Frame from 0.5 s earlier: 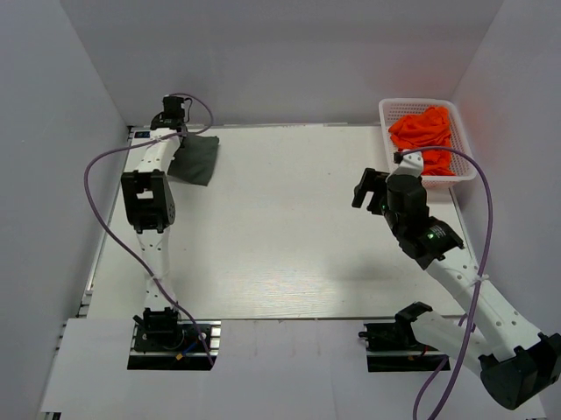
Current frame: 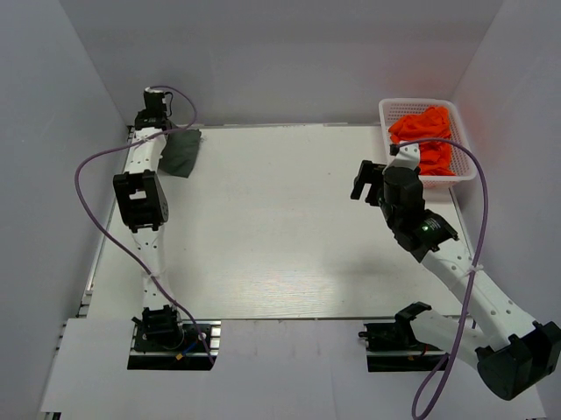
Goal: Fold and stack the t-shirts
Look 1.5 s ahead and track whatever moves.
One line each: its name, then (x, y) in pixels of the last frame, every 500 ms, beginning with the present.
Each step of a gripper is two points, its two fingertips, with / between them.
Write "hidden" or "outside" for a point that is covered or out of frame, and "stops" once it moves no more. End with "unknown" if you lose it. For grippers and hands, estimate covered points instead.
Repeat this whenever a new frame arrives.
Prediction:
robot's left gripper: (149, 138)/(149, 138) (131, 133)/(157, 131) (193, 163)/(220, 154) (215, 214)/(243, 210)
robot's right gripper: (357, 178)/(388, 182) (355, 177)/(385, 181) (339, 191)/(368, 194) (333, 226)/(358, 229)

